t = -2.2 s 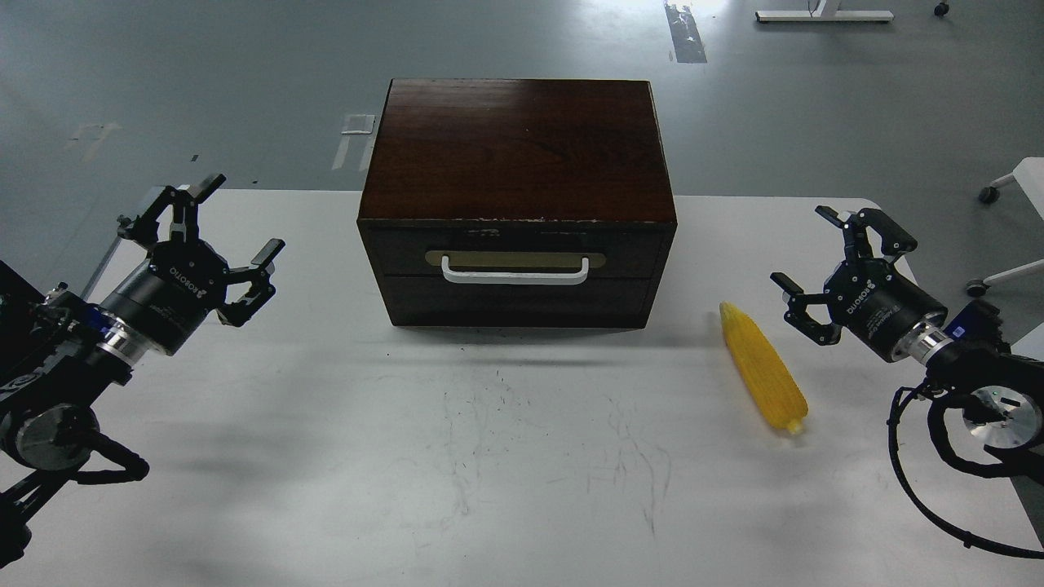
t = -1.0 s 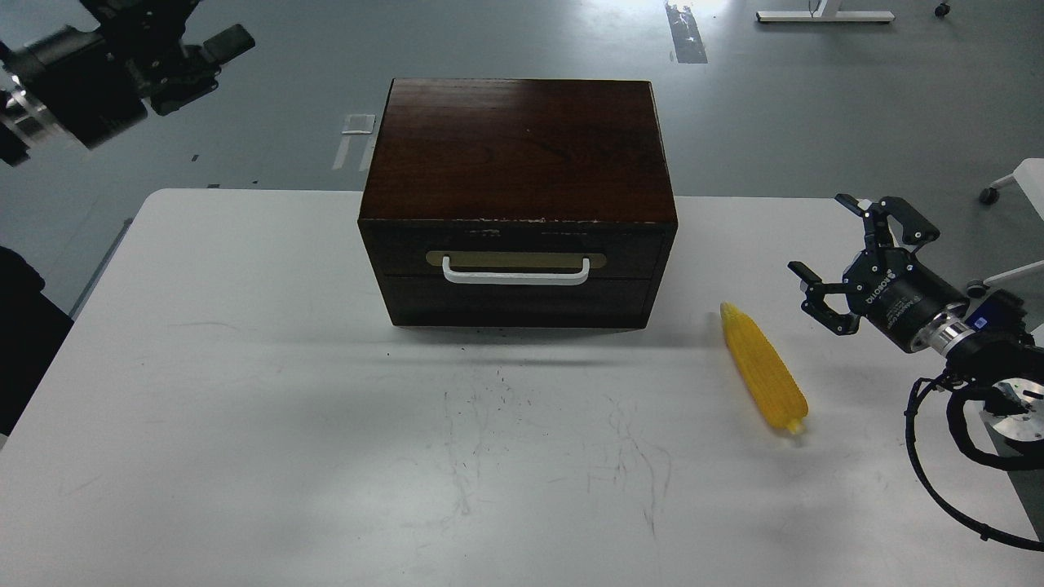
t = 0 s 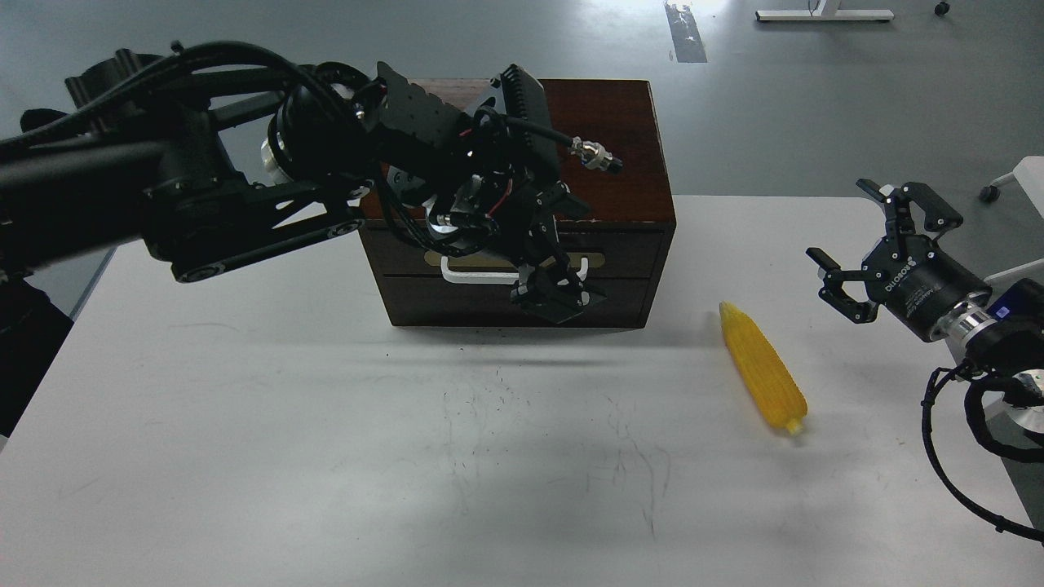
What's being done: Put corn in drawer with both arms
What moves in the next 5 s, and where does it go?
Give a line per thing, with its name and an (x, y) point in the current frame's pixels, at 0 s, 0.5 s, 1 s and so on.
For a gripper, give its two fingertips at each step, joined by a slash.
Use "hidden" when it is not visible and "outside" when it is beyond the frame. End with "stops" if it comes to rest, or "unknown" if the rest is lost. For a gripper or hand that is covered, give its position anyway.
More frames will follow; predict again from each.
wooden drawer with white handle: (516, 256) (516, 256) (516, 256) (516, 256) (516, 256) (517, 263) (519, 280) (520, 295) (517, 308) stops
robot's left gripper: (602, 289)/(587, 210) (547, 313)/(538, 239) (532, 316)/(523, 245) (524, 324)/(515, 253) (516, 335)/(509, 265) (527, 360)/(524, 287) (535, 416)/(542, 339) (538, 450)/(551, 368) (545, 420)/(558, 338) (657, 325)/(633, 241) (476, 74)/(461, 126)
robot's right gripper: (870, 173)/(820, 236) (871, 173)/(821, 236) (871, 173)/(822, 236) (871, 174)/(822, 236) (871, 174)/(822, 237) (878, 173)/(828, 236) (883, 171)/(833, 234) (883, 171)/(833, 234) (882, 171)/(832, 235) (885, 170)/(834, 234) (895, 169)/(844, 234)

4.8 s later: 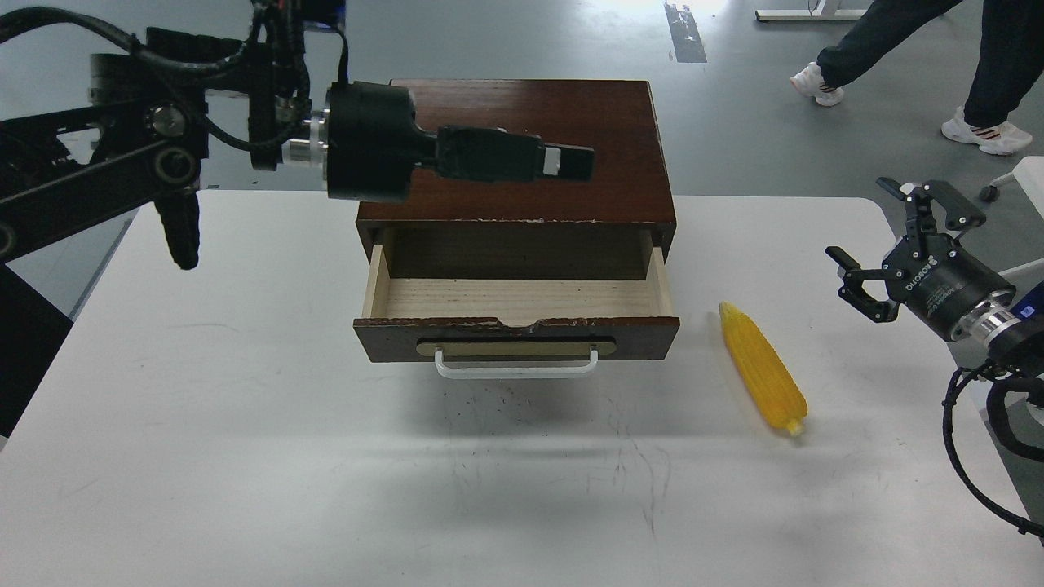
yellow corn cob: (763, 367) (763, 367) (763, 367) (763, 367) (764, 365) (773, 331) (763, 227) (593, 206) (530, 247) (532, 270) (533, 292)
robot's left gripper: (571, 125)/(535, 142) (263, 36)/(300, 115) (214, 126)/(266, 191) (215, 125)/(268, 191) (228, 131)/(278, 196) (265, 155)/(307, 218) (260, 147)/(304, 211) (257, 143)/(302, 207) (249, 137)/(295, 201) stops
robot's right gripper: (891, 171)/(840, 235) (881, 186)/(850, 253) (856, 260)/(890, 291) (777, 329)/(822, 339) (752, 351)/(784, 353) (773, 357)/(773, 357) (776, 221)/(776, 221) (604, 185)/(605, 183) (540, 262)/(548, 221) (535, 283)/(552, 213) (532, 114)/(585, 78)

